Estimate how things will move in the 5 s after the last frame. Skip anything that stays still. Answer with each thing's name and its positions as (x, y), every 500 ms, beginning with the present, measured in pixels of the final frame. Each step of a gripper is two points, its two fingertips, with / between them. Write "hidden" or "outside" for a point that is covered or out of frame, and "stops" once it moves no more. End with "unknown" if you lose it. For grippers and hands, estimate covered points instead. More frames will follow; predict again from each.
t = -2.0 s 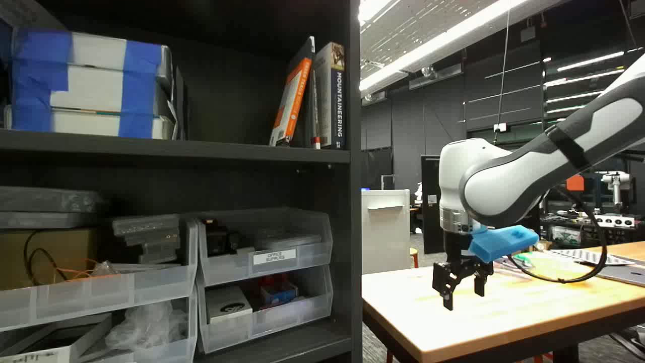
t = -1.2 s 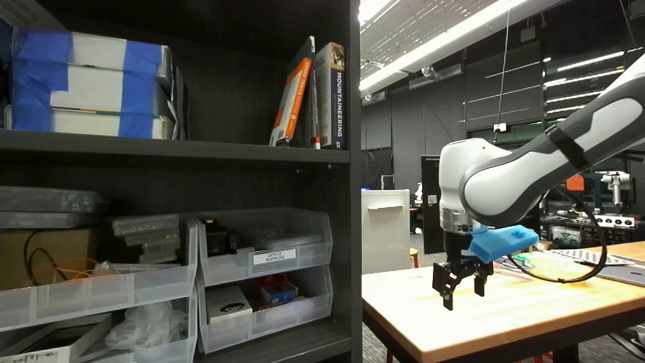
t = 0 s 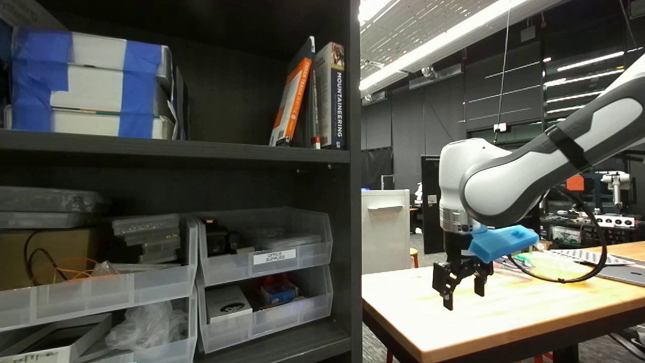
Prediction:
gripper: (478, 295)/(449, 307) (478, 295)/(449, 307) (478, 295)/(449, 307) (478, 295)/(449, 307) (484, 301)/(456, 314) (511, 298)/(482, 310) (524, 278)/(499, 287) (528, 271)/(517, 276) (539, 277)/(541, 278) (521, 299)/(539, 312) (484, 312)/(498, 332)

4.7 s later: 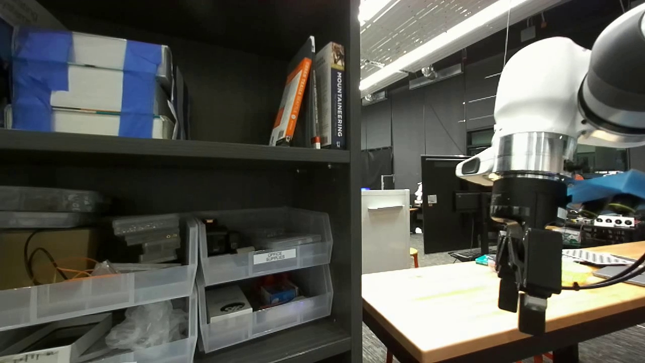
gripper: (506, 310)/(527, 330) (469, 306)/(477, 323) (448, 282)/(447, 288) (442, 250)/(441, 244) (415, 210)/(403, 191) (399, 203)/(382, 179) (405, 204)/(392, 184) (459, 216)/(461, 203) (468, 217)/(474, 204) stops

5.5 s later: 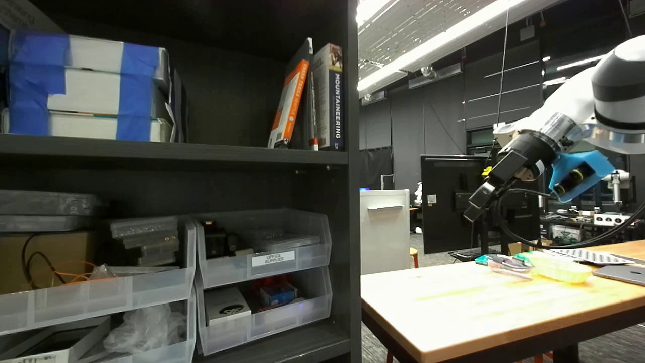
gripper: (468, 217)/(474, 204) (468, 217)/(474, 204) (469, 218)/(474, 205) (479, 227)/(489, 213) (490, 232)/(507, 215) (497, 227)/(522, 205) (492, 213)/(521, 182) (483, 199)/(512, 162) (479, 199)/(508, 162) (467, 187)/(495, 147) (445, 160)/(470, 116)

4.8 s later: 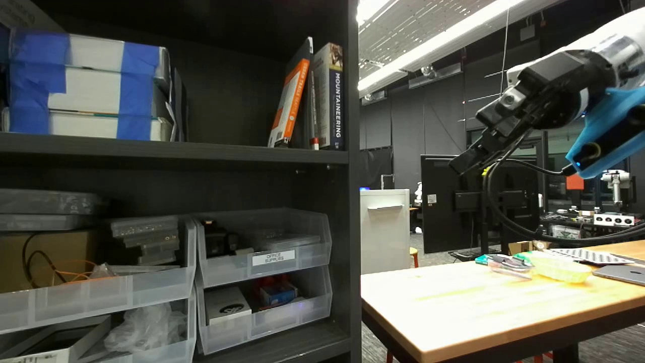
gripper: (454, 167)/(481, 123) (432, 154)/(454, 109) (406, 149)/(419, 104) (373, 127)/(362, 83) (298, 115)/(250, 74) (283, 103)/(235, 73) (298, 88)/(253, 65) (303, 93)/(257, 75) (312, 97)/(267, 84) (316, 96)/(271, 74) (310, 99)/(262, 74)

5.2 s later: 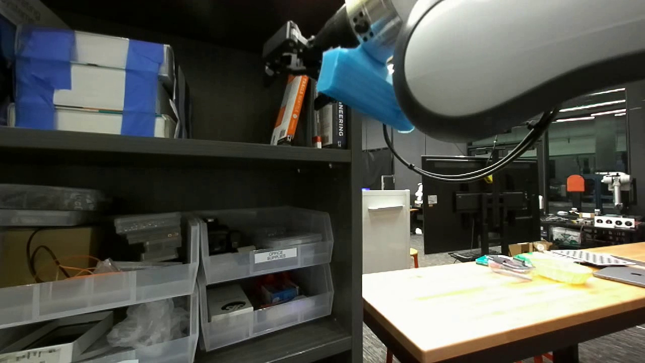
gripper: (314, 104)/(268, 83) (320, 109)/(278, 95) (318, 109)/(276, 95) (315, 125)/(274, 112) (316, 127)/(276, 115) (314, 126)/(274, 114) (324, 123)/(286, 110) (329, 123)/(290, 109) (327, 126)/(288, 110) (324, 125)/(282, 108) (318, 126)/(274, 109)

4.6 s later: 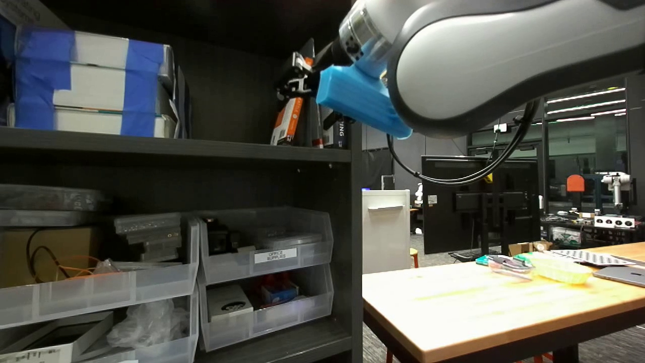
gripper: (323, 124)/(281, 107) (317, 127)/(273, 110) (317, 127)/(273, 111) (314, 124)/(270, 108) (308, 126)/(263, 110) (303, 128)/(259, 113) (305, 127)/(262, 112) (303, 130)/(260, 116) (298, 135)/(254, 122) stops

